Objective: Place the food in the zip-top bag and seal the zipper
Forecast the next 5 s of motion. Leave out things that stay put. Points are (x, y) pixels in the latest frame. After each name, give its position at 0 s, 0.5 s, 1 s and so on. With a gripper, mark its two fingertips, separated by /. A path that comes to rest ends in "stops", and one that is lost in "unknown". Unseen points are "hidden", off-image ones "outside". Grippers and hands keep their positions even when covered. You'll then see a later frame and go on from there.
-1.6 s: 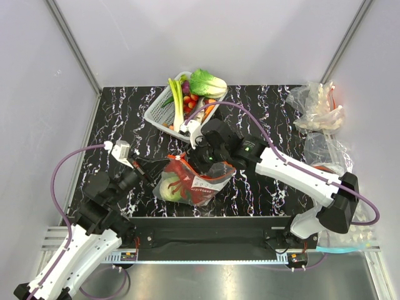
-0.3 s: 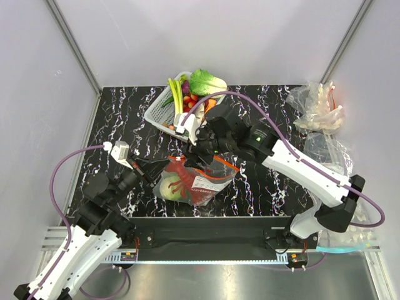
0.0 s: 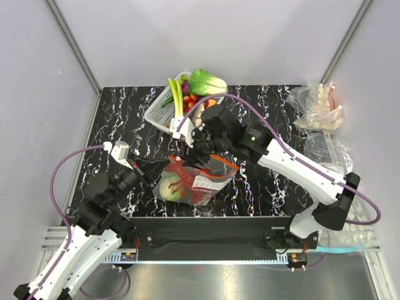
clear zip-top bag with orange zipper: (194, 180) (194, 180) (194, 180) (196, 182) (196, 182) (194, 181) (197, 184) (201, 189) (206, 193) (208, 194) (210, 196)
red toy lobster: (190, 182) (190, 182) (190, 182) (191, 184) (190, 184) (189, 184) (192, 186) (195, 190) (199, 195) (201, 196) (203, 198)
round green cabbage: (171, 188) (172, 187) (172, 187) (173, 185) (172, 186) (170, 188) (175, 188) (181, 191) (185, 196) (186, 197) (188, 197)
robot's left gripper: (169, 159)/(169, 159) (169, 159)/(169, 159) (170, 159)/(170, 159) (168, 157)/(173, 162) (174, 162)/(174, 162) (170, 162)/(170, 162) (167, 163)/(167, 163) (160, 154)/(167, 159) (163, 150)/(174, 159) (167, 148)/(179, 162) (174, 150)/(181, 170)
robot's right gripper: (182, 163)/(184, 149) (178, 164)/(179, 153) (177, 160)/(177, 159) (177, 164)/(177, 163) (177, 165)/(177, 164) (176, 163)/(176, 162) (175, 164)/(176, 163) (184, 166)/(184, 165) (187, 171)/(187, 171) (187, 173)/(187, 172) (192, 174)/(192, 173)

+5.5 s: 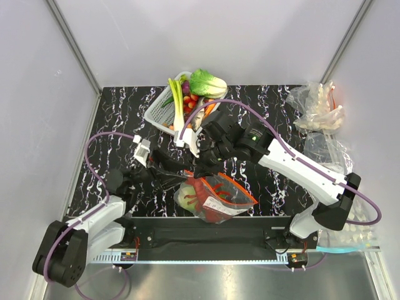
clear zip-top bag with orange zipper: (213, 197) (213, 197) (213, 197) (209, 196) (206, 194) (204, 193) (202, 191) (202, 191) (202, 191) (201, 190) (198, 189)
red toy lobster: (206, 199) (205, 199) (205, 199) (202, 197) (199, 196) (197, 194) (194, 191) stops
round green cabbage: (189, 197) (189, 198) (189, 198) (186, 195) (183, 193) (181, 192) (179, 189) (179, 189) (179, 190) (178, 190) (175, 190)
robot's left gripper: (188, 166)/(187, 177) (190, 173)/(189, 180) (190, 174)/(190, 174) (185, 165)/(185, 165) (184, 164)/(184, 164) (182, 159)/(182, 159) (182, 158)/(182, 158) (182, 159)/(182, 159) (182, 158)/(182, 158) stops
robot's right gripper: (195, 175)/(195, 174) (195, 175)/(195, 175) (195, 176)/(195, 175) (192, 169)/(192, 169) (193, 169)/(193, 168) (196, 175)/(200, 166) (191, 167)/(195, 157) (189, 162)/(191, 158) (190, 162)/(190, 162) (192, 169)/(196, 161) (203, 163)/(204, 162)

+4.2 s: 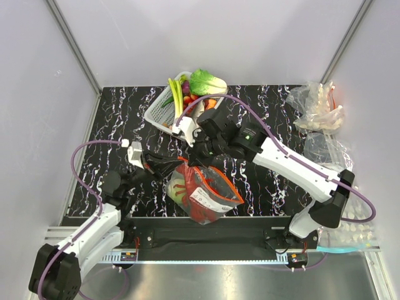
clear zip-top bag with orange zipper: (202, 191) (200, 190) (197, 188) (195, 186) (192, 186) (187, 186) (176, 189) (174, 190) (175, 193) stops
red toy lobster: (195, 193) (193, 191) (192, 190) (190, 188) (187, 188) (183, 189) (173, 191) (169, 192) stops
round green cabbage: (179, 190) (177, 190) (174, 190) (172, 190) (167, 189) (163, 189) (152, 189) (151, 190) (154, 190) stops
robot's left gripper: (182, 159)/(182, 159) (181, 158)/(181, 158) (180, 155)/(180, 155) (179, 156)/(179, 156) (176, 156)/(176, 156) (176, 155)/(176, 155) (171, 154)/(171, 154) stops
robot's right gripper: (190, 163)/(190, 163) (195, 166)/(199, 158) (206, 172)/(206, 171) (197, 182)/(202, 174) (194, 179)/(196, 177) (191, 181)/(192, 179) (178, 191)/(181, 186) (176, 192)/(180, 186) (185, 180)/(191, 172) (183, 180)/(198, 167) (178, 178)/(192, 164)

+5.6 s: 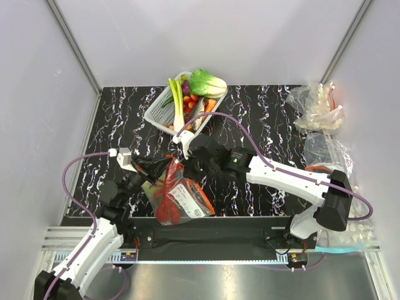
clear zip-top bag with orange zipper: (177, 194) (174, 194) (173, 195) (176, 197) (178, 198) (185, 197) (194, 193) (201, 189) stops
red toy lobster: (169, 194) (173, 196) (175, 198) (175, 200) (176, 203) (181, 201) (188, 197) (194, 192) stops
round green cabbage: (155, 189) (153, 190) (152, 191) (154, 193) (156, 195) (161, 195) (169, 189) (176, 182) stops
robot's left gripper: (171, 157)/(171, 157) (174, 153)/(174, 153) (174, 153)/(174, 153) (173, 153)/(173, 153) (176, 154)/(176, 154) (184, 156)/(184, 156) (202, 154)/(202, 154) (216, 155)/(216, 155) stops
robot's right gripper: (185, 174)/(185, 174) (188, 167)/(188, 167) (191, 160)/(191, 160) (191, 163)/(191, 163) (193, 168)/(193, 168) (201, 170)/(201, 170) (212, 179)/(213, 179) (227, 168)/(233, 167) (225, 163)/(234, 161) (218, 159)/(227, 156) (219, 159)/(225, 157)

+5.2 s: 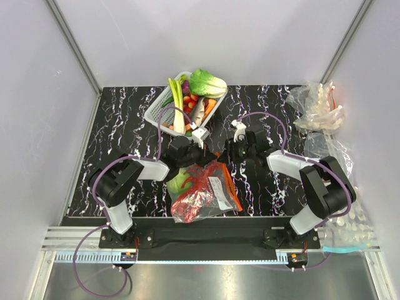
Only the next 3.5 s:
clear zip-top bag with orange zipper: (203, 191) (203, 191) (203, 189) (201, 184) (198, 176) (194, 169) (189, 157) (187, 148)
red toy lobster: (194, 193) (194, 193) (195, 192) (195, 187) (194, 181) (190, 175) (187, 161) (186, 153)
round green cabbage: (179, 181) (179, 181) (179, 181) (178, 178) (176, 175) (173, 172) (170, 166) (168, 162)
robot's left gripper: (217, 156)/(217, 156) (217, 156)/(217, 156) (217, 154)/(217, 154) (215, 149)/(215, 149) (206, 142)/(206, 142) (201, 136)/(201, 136) (164, 120)/(164, 120) (133, 130)/(153, 123)
robot's right gripper: (218, 160)/(223, 158) (221, 160)/(221, 160) (221, 161)/(222, 161) (225, 168)/(226, 168) (230, 173)/(231, 173) (234, 181)/(234, 181) (222, 140)/(222, 140) (216, 126)/(233, 125)

